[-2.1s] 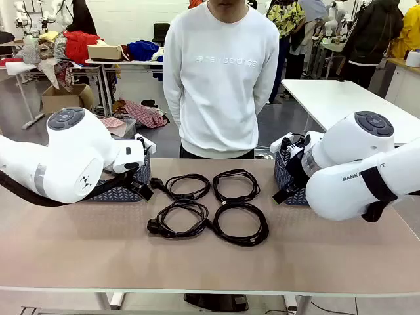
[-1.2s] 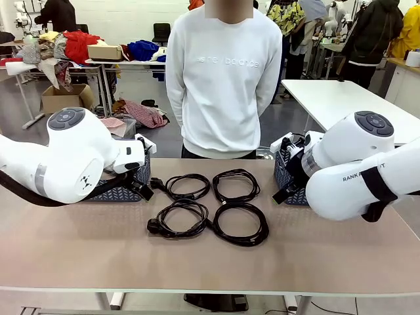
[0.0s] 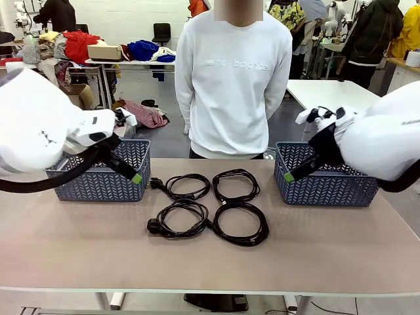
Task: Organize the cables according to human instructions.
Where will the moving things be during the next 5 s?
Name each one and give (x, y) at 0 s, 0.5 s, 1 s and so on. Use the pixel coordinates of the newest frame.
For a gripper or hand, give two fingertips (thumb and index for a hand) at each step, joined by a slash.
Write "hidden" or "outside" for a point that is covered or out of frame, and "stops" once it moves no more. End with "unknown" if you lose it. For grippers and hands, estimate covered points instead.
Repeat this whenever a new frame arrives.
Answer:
hand on the left: outside outside outside outside outside (167, 162)/(161, 172) (143, 154)/(135, 167) (119, 145)/(109, 162) (120, 145)/(110, 162) (120, 146)/(111, 162) outside
robot's left gripper: (138, 181)/(121, 168) (120, 178)/(108, 166) (115, 177)/(105, 166) (116, 177)/(105, 165) (116, 177)/(105, 165) (116, 177)/(105, 166) (116, 177)/(105, 166) (116, 177)/(105, 166) (116, 177)/(104, 166) (138, 189)/(130, 173) (164, 216)/(164, 195)
robot's right gripper: (304, 166)/(287, 178) (314, 161)/(302, 171) (315, 164)/(305, 174) stops

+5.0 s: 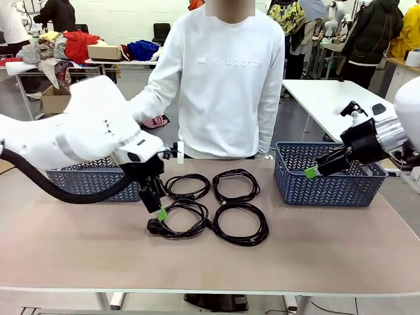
robot's left gripper: (164, 216)/(164, 195) (169, 230)/(172, 207) (170, 230)/(172, 208) (171, 233)/(173, 210) (173, 241)/(177, 218) (177, 242)/(181, 220) (176, 243)/(180, 222) (177, 244)/(182, 223) (178, 243)/(180, 230) (179, 238)/(180, 235) (178, 237)/(179, 233)

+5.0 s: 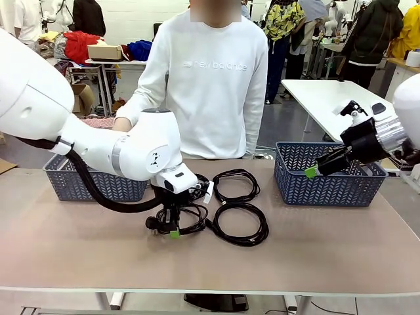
coiled black power cord with plug: (178, 219) (180, 203) (172, 159) (148, 132) (135, 130) (132, 132) (128, 134) (112, 137) (106, 144) (106, 150) (107, 161)
robot's left gripper: (178, 237)/(179, 233) (180, 220)/(181, 216) (176, 176)/(177, 173) (151, 144)/(151, 141) (135, 140)/(135, 137) (138, 142)/(138, 139) (130, 145)/(130, 142) (111, 146)/(112, 143) (106, 155)/(107, 152) (107, 162)/(107, 158) (105, 165)/(106, 156)

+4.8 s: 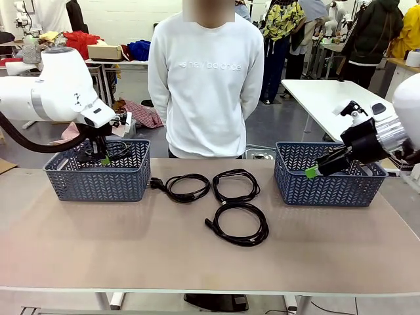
coiled black power cord with plug: (106, 152) (108, 175) (108, 179) stops
robot's left gripper: (106, 164)/(106, 158) (105, 163)/(106, 149) (102, 161)/(104, 144) (102, 161)/(104, 144) (103, 161)/(105, 144) (124, 161)/(122, 145) (141, 181)/(138, 164) (148, 195)/(148, 176) stops

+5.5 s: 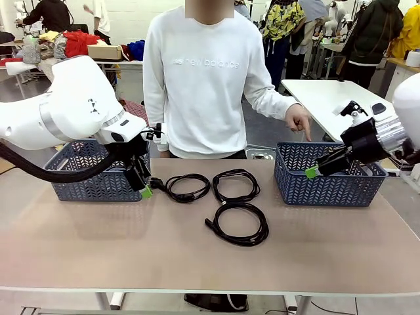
hand on the left: (170, 164)/(165, 173) (174, 164)/(170, 172) (178, 163)/(174, 172) (180, 162)/(177, 170) (182, 161)/(179, 169) outside outside outside (183, 160)/(180, 168) stops
hand on the right: (296, 129)/(310, 141) (301, 131)/(315, 143) (305, 133)/(319, 144) outside outside outside outside outside (307, 134)/(320, 144) stops
robot's right gripper: (317, 164)/(307, 174) (315, 166)/(305, 176) (287, 179)/(276, 193) (266, 193)/(257, 212) (260, 197)/(253, 217) (260, 197)/(253, 217) (251, 201)/(243, 221) (240, 211)/(230, 232) (236, 226)/(226, 249) (233, 228)/(223, 249) (233, 229)/(224, 250)

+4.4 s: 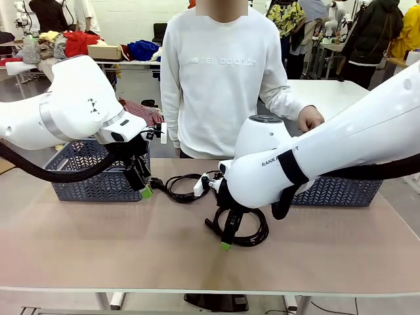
thick coiled black cable: (239, 224) (239, 224) (239, 224) (239, 224) (239, 224) (235, 221) (235, 216) (250, 196) (276, 170) (302, 150) (317, 145)
hand on the right: (308, 135)/(320, 144) (308, 135)/(320, 144) (307, 135)/(320, 145) (305, 135)/(317, 145) (304, 136)/(315, 146) (274, 127)/(278, 134) outside outside outside outside outside
robot's right gripper: (234, 228)/(224, 250) (232, 228)/(223, 249) (232, 230)/(223, 251) (232, 231)/(224, 249) (229, 236)/(225, 243) (226, 237)/(226, 238) (226, 237)/(225, 239) (244, 216)/(244, 219) (282, 187)/(283, 190) (308, 165)/(309, 167) (320, 160)/(320, 162)

